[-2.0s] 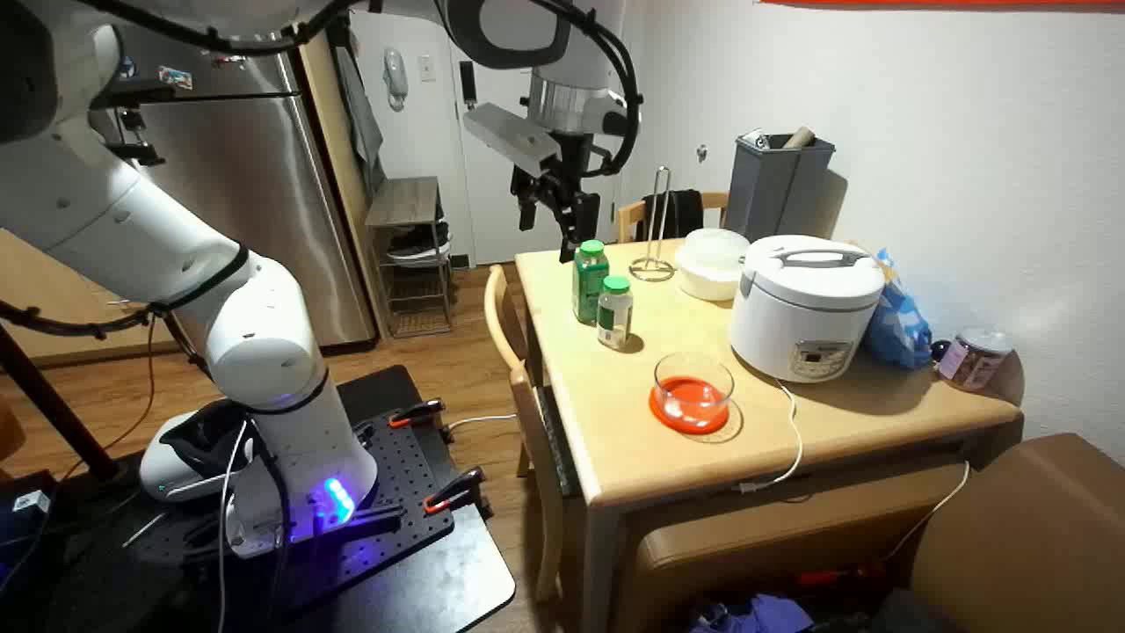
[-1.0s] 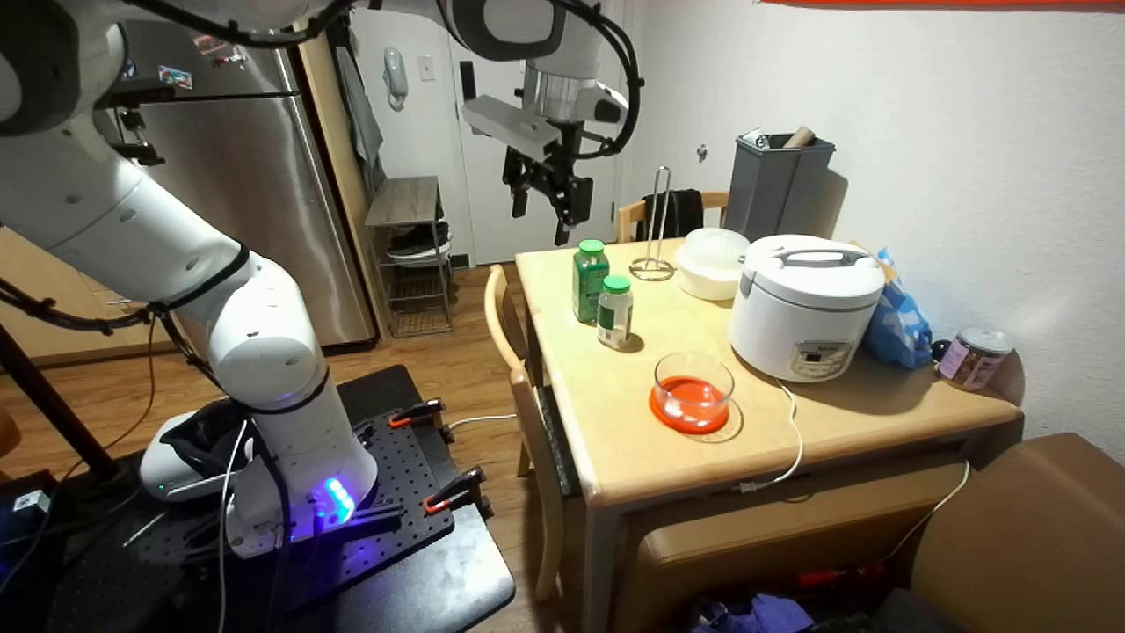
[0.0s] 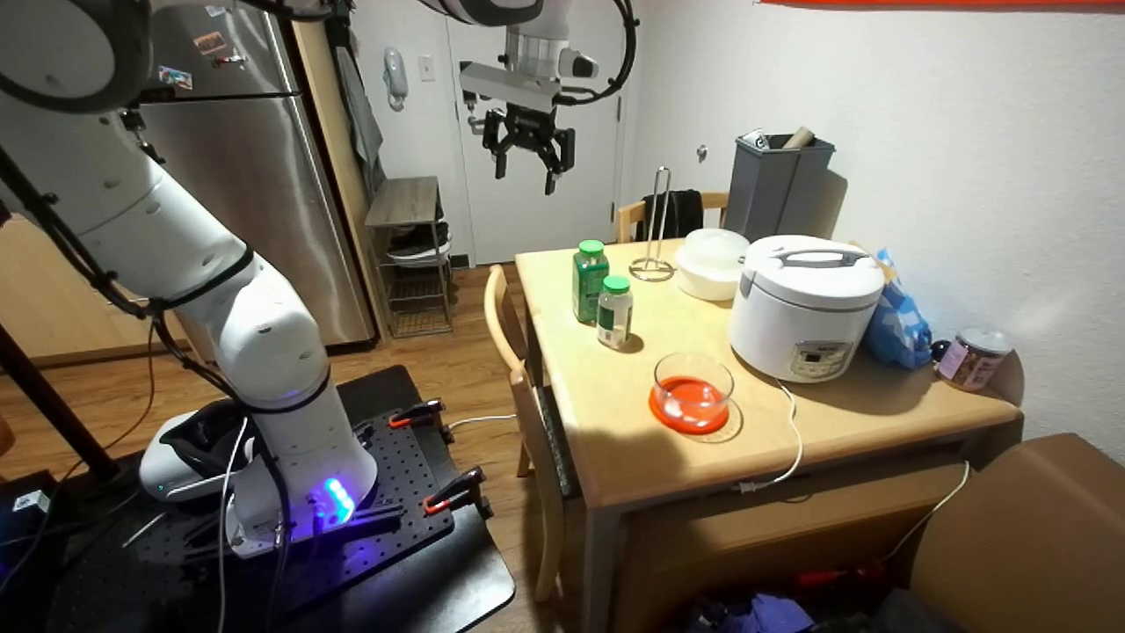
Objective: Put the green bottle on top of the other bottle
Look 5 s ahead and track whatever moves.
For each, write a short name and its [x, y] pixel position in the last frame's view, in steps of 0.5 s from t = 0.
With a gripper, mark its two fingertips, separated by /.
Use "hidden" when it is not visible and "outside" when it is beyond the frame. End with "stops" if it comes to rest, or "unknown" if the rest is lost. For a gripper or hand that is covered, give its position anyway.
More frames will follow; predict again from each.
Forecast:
gripper: [549, 192]/[503, 178] [523, 193]/[482, 181] [526, 192]/[486, 179] [550, 204]/[518, 192] [553, 214]/[526, 201] [573, 224]/[552, 210] [598, 237]/[579, 226] [594, 245]/[577, 232] [591, 253]/[575, 238] [593, 256]/[577, 241] [591, 259]/[580, 248]

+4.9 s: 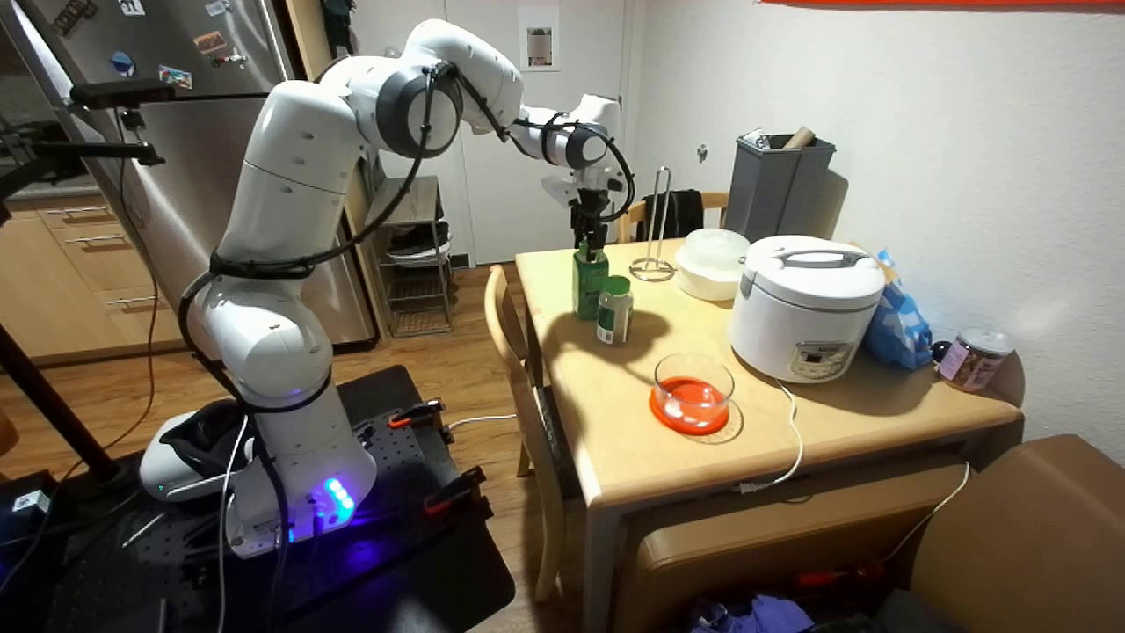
green bottle: [591, 281] [592, 280] [592, 280] [592, 279] [591, 271] [586, 244] [593, 220] [613, 210] [624, 218] [624, 225] [617, 229]
gripper: [591, 260]/[578, 248] [596, 253]/[581, 238] [598, 251]/[582, 236] [596, 252]/[586, 241] [595, 244]/[584, 234] [590, 216]/[578, 207] [595, 187]/[583, 178] [615, 174]/[603, 166] [627, 181]/[617, 173] [628, 188]/[619, 179] [622, 192]/[616, 182]

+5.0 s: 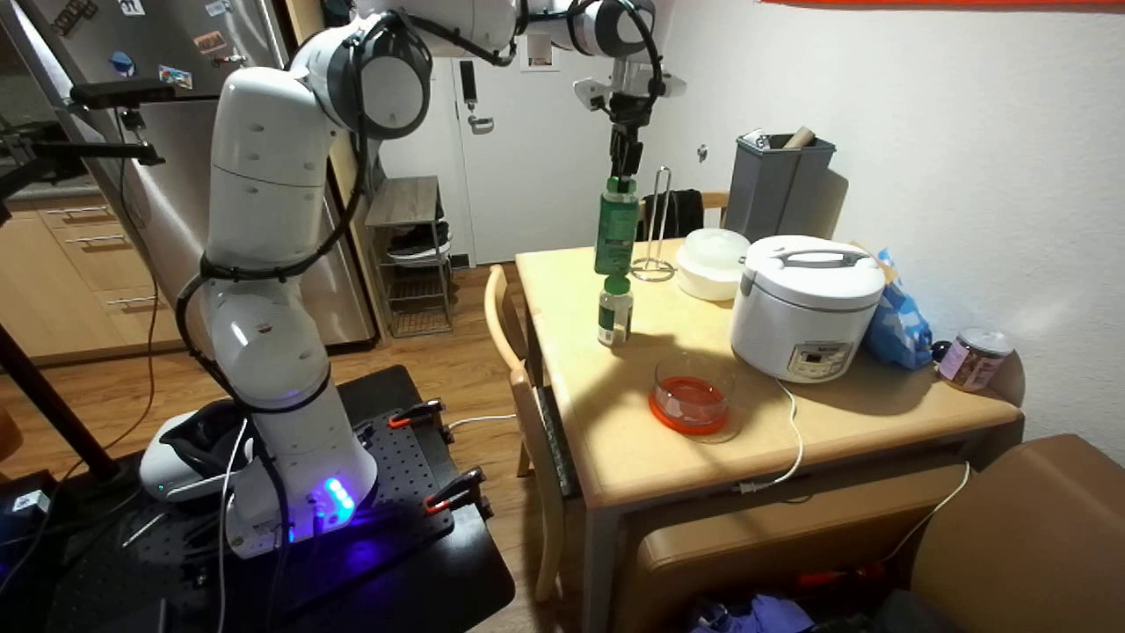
gripper: [622, 192]/[616, 182] [623, 198]/[616, 187] [627, 202]/[620, 190] [627, 205]/[621, 193] [628, 207]/[622, 196] [628, 207]/[622, 196] [628, 207]/[622, 196] [628, 208]/[622, 196] [628, 209]/[620, 194] [627, 197]/[619, 181] [609, 168]/[597, 152]

